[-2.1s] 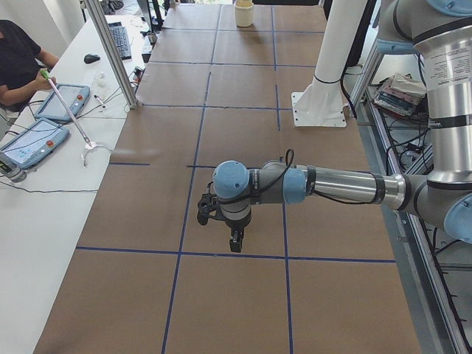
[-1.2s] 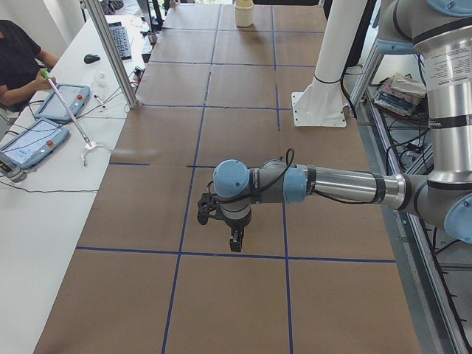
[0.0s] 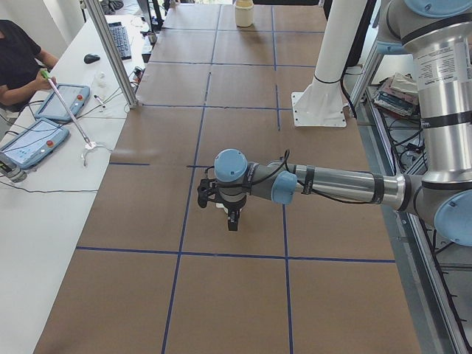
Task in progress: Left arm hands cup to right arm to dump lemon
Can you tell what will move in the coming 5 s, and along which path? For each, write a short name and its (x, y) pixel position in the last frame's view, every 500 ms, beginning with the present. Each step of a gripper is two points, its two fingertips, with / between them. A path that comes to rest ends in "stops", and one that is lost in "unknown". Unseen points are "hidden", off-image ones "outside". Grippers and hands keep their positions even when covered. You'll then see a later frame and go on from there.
white mug: (230, 201) (230, 200) (230, 199) (229, 198) (228, 161) (227, 123) (227, 93) (229, 85) (231, 77) (233, 70) (237, 67)
robot's left gripper: (235, 226)/(237, 202) (233, 218)/(233, 197) (231, 215)/(231, 198) (231, 205)/(231, 202) (226, 173)/(226, 173) (228, 121)/(227, 120) (230, 94)/(230, 93) (225, 83)/(225, 83) (231, 77)/(231, 76) (238, 72)/(237, 71) (242, 68)/(242, 67)
robot's right gripper: (257, 8)/(257, 3) (257, 8)/(257, 3) (257, 8)/(257, 4) (256, 8)/(255, 4) (251, 9)/(248, 5) (238, 19)/(235, 15) (227, 38)/(223, 33) (235, 55)/(229, 48) (246, 66)/(238, 58) (249, 70)/(241, 60) (248, 71)/(240, 61)

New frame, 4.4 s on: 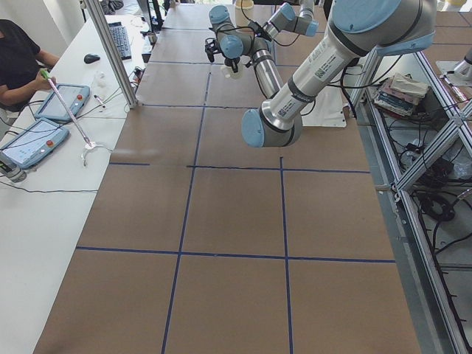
white mug: (232, 71) (236, 67) (240, 64) (240, 63) (240, 62) hidden hidden hidden hidden hidden hidden
robot's left gripper: (236, 72)/(236, 72) (241, 69)/(241, 68) (244, 66)/(244, 66) (246, 65)/(246, 64) (247, 66)/(246, 60) (241, 65)/(238, 50) (242, 70)/(238, 54) stops
robot's right gripper: (248, 69)/(241, 60) (249, 71)/(240, 61) (248, 72)/(240, 62) (248, 72)/(240, 62) (247, 71)/(239, 62) (246, 68)/(239, 58) (240, 49)/(236, 41) (235, 29)/(232, 23) (241, 13)/(240, 12) (247, 2)/(249, 6) outside/(246, 4)

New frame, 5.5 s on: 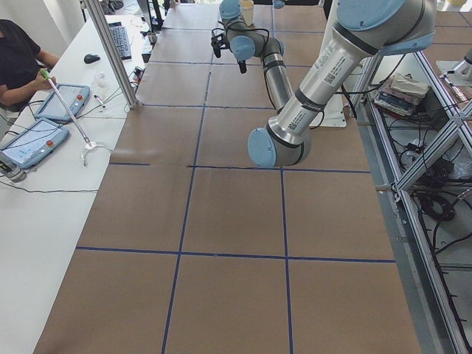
white mug: hidden hidden hidden hidden hidden hidden (206, 16) (214, 35) (224, 56) (231, 65) (235, 70)
robot's left gripper: (244, 73)/(240, 57) (244, 72)/(240, 56) (244, 71)/(240, 55) (245, 72)/(241, 56) (245, 73)/(241, 57) (244, 73)/(240, 57) (240, 75)/(236, 59) (238, 76)/(234, 61) (235, 73)/(231, 58) (235, 70)/(230, 55) (243, 73)/(238, 59)
robot's right gripper: outside/(245, 0) outside outside outside outside outside/(217, 10) (206, 16)/(209, 26) (213, 39)/(213, 40) (231, 67)/(228, 62) (241, 78)/(237, 69) (241, 79)/(237, 69)

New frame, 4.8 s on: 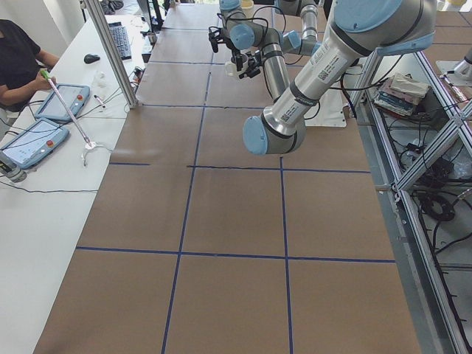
white mug: (235, 70) (235, 70) (235, 70) (235, 69) (235, 65) (235, 87) (235, 113) (235, 148) (236, 177) (236, 197) (236, 199)
robot's left gripper: (239, 71)/(235, 56) (245, 74)/(241, 61) (245, 71)/(243, 67) (244, 70)/(244, 70) (241, 66)/(241, 65) (235, 72)/(235, 71) (239, 111)/(239, 110) (239, 153)/(239, 152) (240, 188)/(240, 187) (241, 202)/(241, 201) (239, 203)/(239, 199)
robot's right gripper: (241, 79)/(237, 69) (241, 80)/(236, 69) (241, 80)/(236, 69) (242, 80)/(237, 68) (242, 86)/(237, 73) (242, 85)/(236, 73) (237, 66)/(231, 56) (232, 39)/(226, 33) (234, 22)/(230, 18) stops

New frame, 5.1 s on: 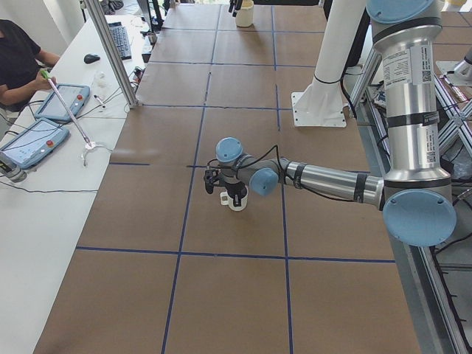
robot's left gripper: (238, 204)/(238, 197) (223, 201)/(223, 179) (215, 210)/(220, 187) (218, 224)/(224, 200) (228, 234)/(233, 209) (237, 241)/(239, 213) (239, 240)/(240, 212) (244, 240)/(244, 214) (248, 241)/(248, 215) (249, 236)/(248, 210) (248, 241)/(248, 215)
robot's right gripper: (237, 21)/(233, 17) (241, 15)/(238, 12) (251, 12)/(248, 7) (257, 3)/outside stops

